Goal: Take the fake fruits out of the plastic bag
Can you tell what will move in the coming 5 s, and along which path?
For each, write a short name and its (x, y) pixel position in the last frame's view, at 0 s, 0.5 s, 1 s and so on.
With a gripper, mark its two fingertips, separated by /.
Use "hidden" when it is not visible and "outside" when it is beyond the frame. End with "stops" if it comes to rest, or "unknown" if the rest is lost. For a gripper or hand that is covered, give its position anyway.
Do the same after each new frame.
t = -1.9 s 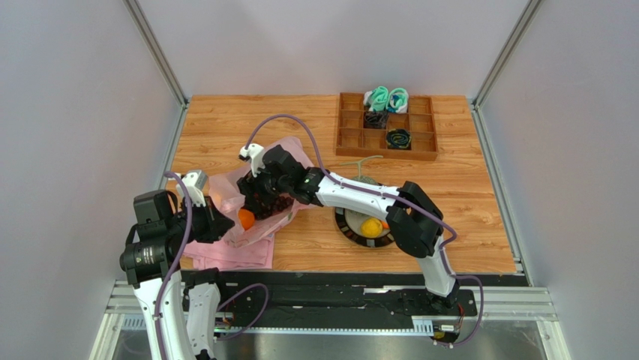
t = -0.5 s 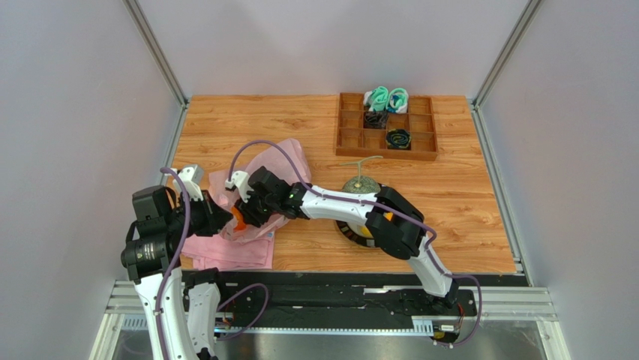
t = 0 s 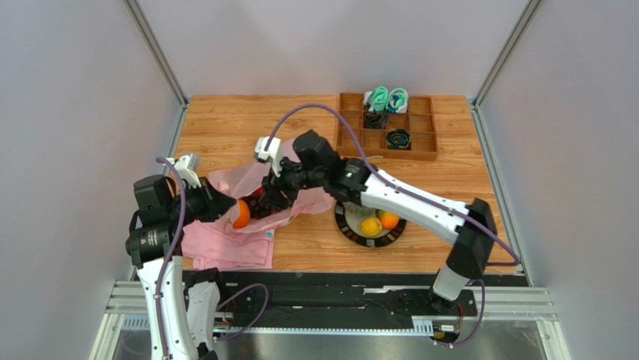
orange fruit: (239, 213) (237, 212) (242, 216) (243, 213) (284, 189) (402, 147) (399, 172) (382, 185) (381, 191) stops
robot's left gripper: (235, 199)/(235, 199) (233, 209)/(233, 209) (238, 219)/(238, 219) (238, 216)/(238, 216) (238, 201)/(238, 201) (239, 201)/(239, 201) (238, 203)/(238, 203) (236, 202)/(236, 202) (236, 202)/(236, 202) (233, 199)/(233, 199) (222, 198)/(222, 198)
robot's right gripper: (261, 200)/(266, 186) (247, 220)/(260, 203) (231, 222)/(245, 206) (240, 219)/(249, 208) (288, 197)/(293, 181) (401, 153)/(416, 143) (394, 177)/(405, 171) (377, 189)/(387, 183) (379, 189)/(397, 183) (337, 152)/(350, 135) (263, 196)/(269, 191)

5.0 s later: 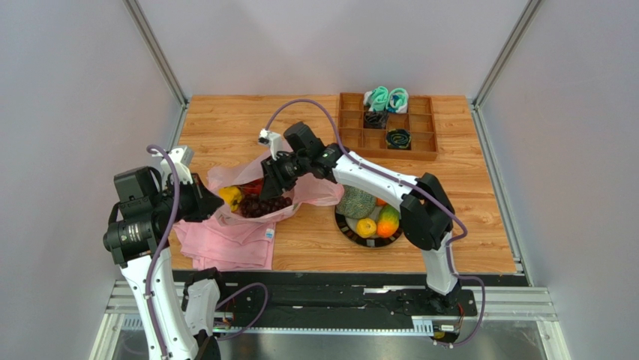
pink plastic bag: (272, 189) (262, 186) (256, 183) (254, 179) (257, 181) (264, 175) (266, 173) stops
yellow bell pepper: (230, 197) (234, 200) (236, 200) hidden (248, 182) (258, 181) (292, 194) (334, 213) (376, 231) (381, 232) (386, 231)
red fruit bunch: (257, 187) hidden hidden hidden hidden hidden hidden hidden (268, 171) stops
dark purple grapes: (265, 205) (257, 205) (249, 205) hidden (254, 201) (256, 198) stops
robot's left gripper: (222, 199)/(222, 199) (224, 211)/(224, 211) (227, 209)/(227, 209) (233, 209)/(233, 209) (236, 213)/(236, 213) (231, 184)/(231, 184) (227, 167)/(227, 167) (229, 172)/(229, 172) (230, 175)/(230, 175) (230, 176)/(230, 176) (233, 181)/(233, 181)
robot's right gripper: (261, 196)/(267, 192) (231, 206)/(246, 197) (218, 202)/(239, 193) (214, 192)/(233, 189) (233, 189)/(244, 185) (256, 173)/(267, 167) (334, 216)/(340, 203) (389, 230)/(397, 218) (385, 237)/(393, 225) (384, 237)/(392, 225) (379, 218)/(395, 194)

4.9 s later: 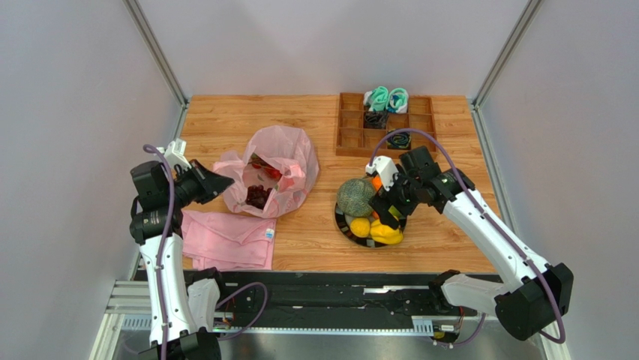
pink plastic bag: (270, 172) (268, 174) (268, 178) (268, 179) (266, 159) (276, 169) (281, 181) (274, 182) (271, 183) stops
red fruit bunch: (268, 171) (268, 175) (268, 178) (270, 178) hidden hidden hidden hidden (274, 182) stops
dark purple grapes: (258, 195) (258, 195) (258, 197) (259, 197) hidden (271, 192) (275, 195) (271, 196) (268, 195) (270, 196) (274, 199)
robot's left gripper: (232, 179)/(232, 179) (233, 192)/(233, 192) (237, 199)/(237, 199) (241, 200)/(241, 200) (229, 157)/(229, 157) (235, 152)/(235, 152) (253, 216)/(253, 216) (250, 209)/(250, 209) (250, 215)/(250, 215) (254, 229)/(254, 229) (259, 233)/(259, 233)
robot's right gripper: (382, 222)/(398, 199) (306, 187)/(313, 173) (273, 188)/(285, 170) (291, 175)/(306, 152) (294, 117)/(294, 117) (324, 108)/(324, 108) (325, 187)/(340, 168) (279, 195)/(280, 192) (280, 191)/(291, 180) (283, 173)/(299, 165) (287, 179)/(304, 170)

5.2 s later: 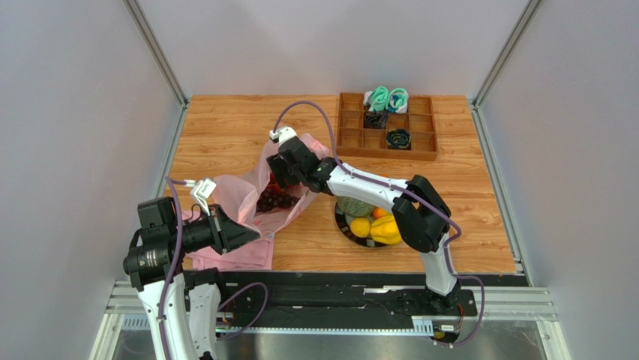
dark avocado: hidden hidden hidden hidden (288, 187) (305, 184) (394, 176) (409, 213) (407, 221) (402, 224) (398, 226)
robot's left gripper: (259, 233)/(259, 233) (257, 232)/(257, 232) (258, 235)/(258, 235) (258, 232)/(258, 232) (254, 208)/(254, 208) (247, 185)/(247, 185) (245, 186)/(245, 186) (245, 190)/(245, 190) stops
robot's right gripper: (280, 176)/(298, 166) (282, 174)/(303, 164) (287, 172)/(308, 163) (290, 177)/(304, 170) (279, 181)/(289, 171) (296, 190)/(297, 175) (387, 188)/(394, 174) (405, 222)/(410, 208) (403, 232)/(408, 219) (397, 231)/(403, 220) (392, 236)/(404, 218)

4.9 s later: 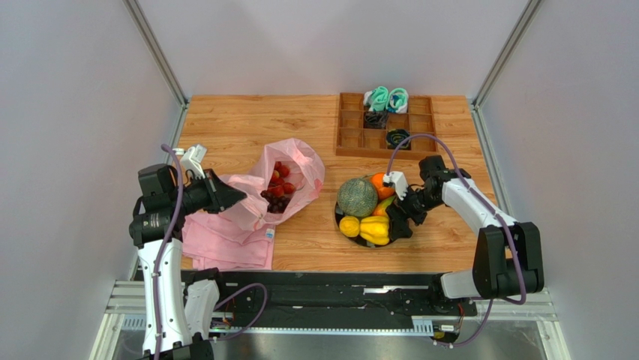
pink plastic bag: (277, 184) (274, 186) (271, 188) (265, 192) (260, 193) (262, 193) (268, 194) (279, 193) (280, 176) (276, 167) (271, 166)
red fruit bunch: (281, 179) (281, 180) (280, 181) (280, 185) (280, 188) (280, 188) (281, 187) (292, 190) (291, 191) (312, 173) (352, 141)
dark purple grapes: (275, 201) (273, 201) (272, 201) (269, 201) (265, 203) (266, 204) (270, 206) (270, 202) (268, 187) stops
robot's left gripper: (246, 194)/(246, 194) (246, 196)/(246, 196) (237, 203)/(237, 203) (235, 220)/(235, 220) (237, 224)/(237, 224) (237, 224)/(237, 224) (239, 218)/(239, 218) (230, 175)/(230, 175) (233, 135)/(233, 135) (223, 120)/(223, 120) (223, 128)/(223, 128)
robot's right gripper: (392, 236)/(403, 218) (391, 217)/(403, 195) (291, 190)/(293, 177) (265, 187)/(276, 173) (256, 194)/(269, 178) (268, 183)/(268, 183) (270, 178)/(270, 178) (287, 175)/(287, 175) (296, 199)/(296, 199) (264, 146)/(264, 146) (339, 126)/(339, 126)

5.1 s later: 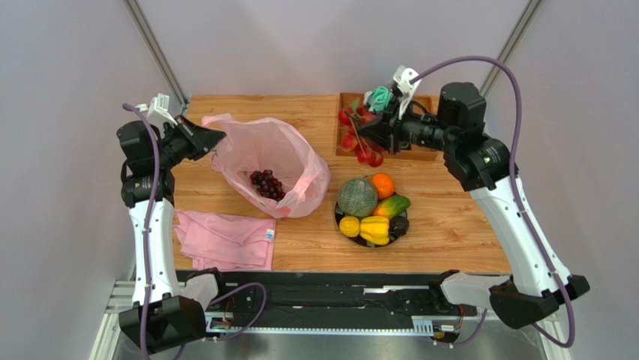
pink plastic bag: (270, 166) (271, 168) (271, 169) (271, 169) (271, 171) (271, 172) (271, 173) stops
dark avocado: (398, 225) (398, 226) (401, 233) (412, 268) (411, 276) stops
red fruit bunch: (360, 134) (395, 190) (397, 197) (394, 202) (396, 204) (402, 211) (417, 225) (421, 221) (428, 221) (434, 216) (435, 211)
robot's left gripper: (223, 132)/(223, 132) (225, 141)/(225, 141) (225, 147)/(225, 147) (225, 149)/(225, 149) (226, 152)/(226, 152) (226, 152)/(226, 152) (227, 155)/(227, 155) (227, 155)/(227, 155) stops
robot's right gripper: (358, 131)/(358, 131) (395, 181)/(395, 181) (394, 185)/(394, 185) (386, 188)/(386, 188) (374, 183)/(390, 178) (409, 226)/(426, 202) (415, 261)/(414, 236) (424, 268)/(420, 244) (424, 235)/(427, 212) (414, 278)/(408, 255) (409, 286)/(404, 268)

